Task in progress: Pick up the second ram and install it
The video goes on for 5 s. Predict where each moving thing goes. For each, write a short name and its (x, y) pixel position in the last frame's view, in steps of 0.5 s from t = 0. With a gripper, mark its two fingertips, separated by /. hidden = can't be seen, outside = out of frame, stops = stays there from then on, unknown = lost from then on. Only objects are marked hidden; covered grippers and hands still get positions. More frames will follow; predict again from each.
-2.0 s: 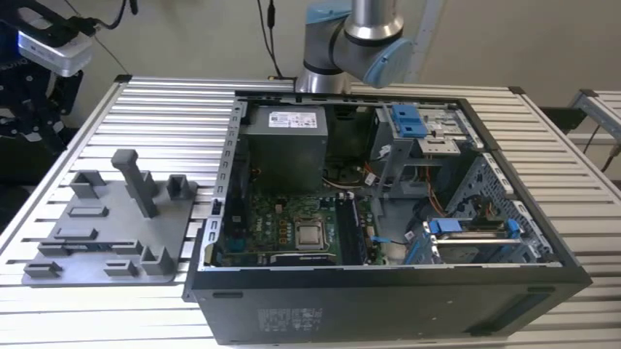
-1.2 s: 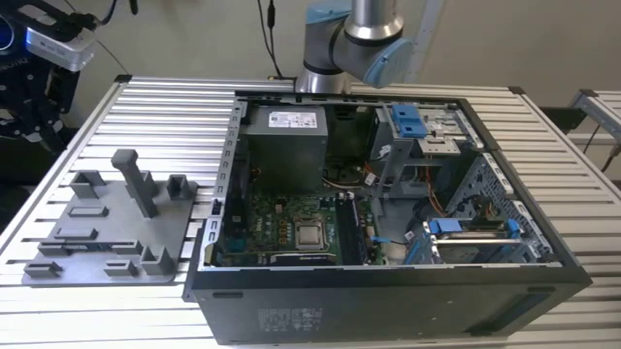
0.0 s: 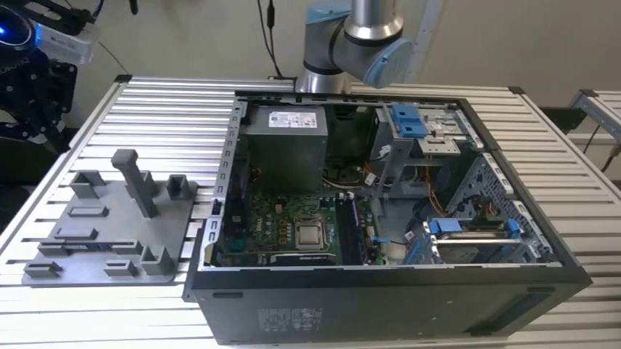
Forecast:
gripper: (60, 153)/(59, 154) (60, 154)/(60, 154) (60, 155)/(59, 155) (59, 155)/(59, 155) (59, 155)/(59, 155) (59, 155)/(59, 155) (62, 152)/(56, 159) (67, 146)/(51, 164) stops

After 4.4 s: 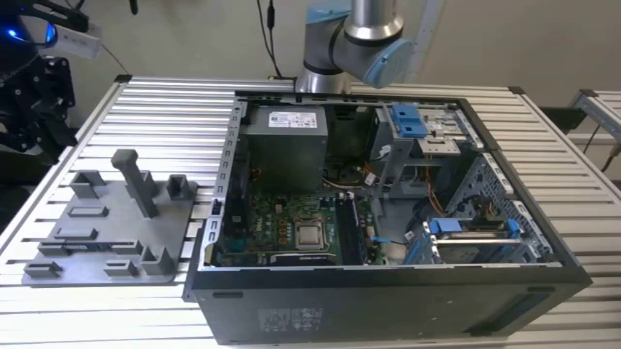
gripper: (68, 147)/(52, 165) (69, 149)/(53, 167) (70, 151)/(55, 169) (72, 153)/(56, 171) (73, 156)/(58, 174) (74, 157)/(59, 175) (75, 158)/(60, 176) (75, 158)/(60, 176) (76, 159)/(61, 177) stops

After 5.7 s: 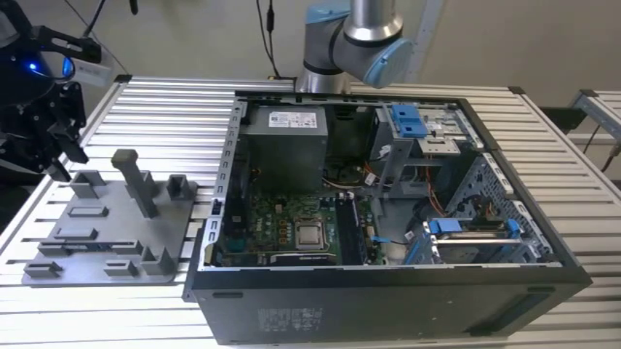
gripper: (79, 164)/(65, 182) (80, 166)/(65, 184) (81, 167)/(66, 185) (82, 168)/(67, 186) (83, 170)/(69, 188) (84, 174)/(71, 192) (81, 178)/(68, 196) (76, 181)/(62, 199) (70, 185)/(56, 203) (67, 187)/(53, 205) (67, 190)/(54, 208)

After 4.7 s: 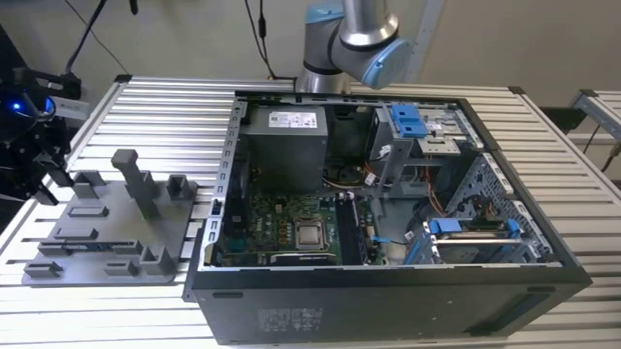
gripper: (66, 188)/(53, 206) (67, 191)/(54, 209) (67, 191)/(54, 209) (66, 194)/(53, 212) (67, 201)/(55, 219) (74, 209)/(62, 228) (81, 218)/(70, 237) (84, 222)/(74, 241) (87, 226)/(77, 245) (89, 229)/(80, 248) (91, 233)/(83, 251)

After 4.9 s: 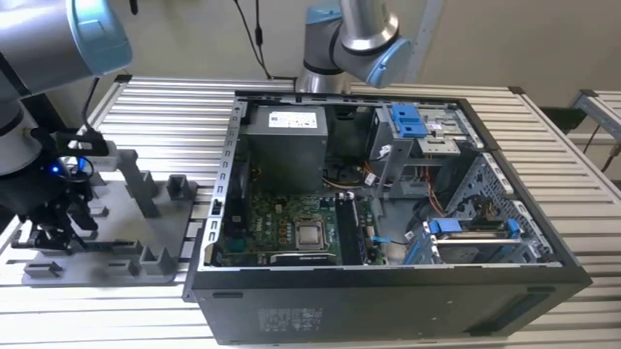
gripper: (91, 232)/(82, 251) (92, 235)/(85, 254) (94, 237)/(86, 256) (95, 239)/(88, 258) (95, 240)/(88, 259) (93, 246)/(90, 253) stops

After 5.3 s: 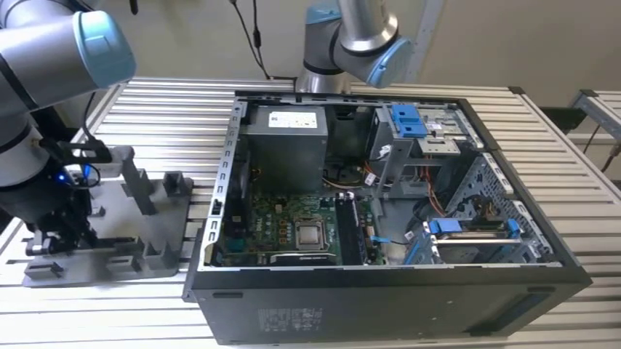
RAM stick: (86, 243) (86, 243) (86, 243) (84, 241) (83, 239) (82, 236) (81, 235) (79, 233) (78, 231) (77, 228) (76, 226)
gripper: (91, 247)/(90, 249) (90, 246)/(89, 249) (90, 246)/(89, 248) (89, 244)/(88, 247) (87, 242)/(86, 244) (85, 239)/(84, 242) (83, 238)/(82, 240) (82, 236)/(81, 239) (80, 234)/(79, 236) (78, 231)/(77, 234) (76, 229)/(75, 232)

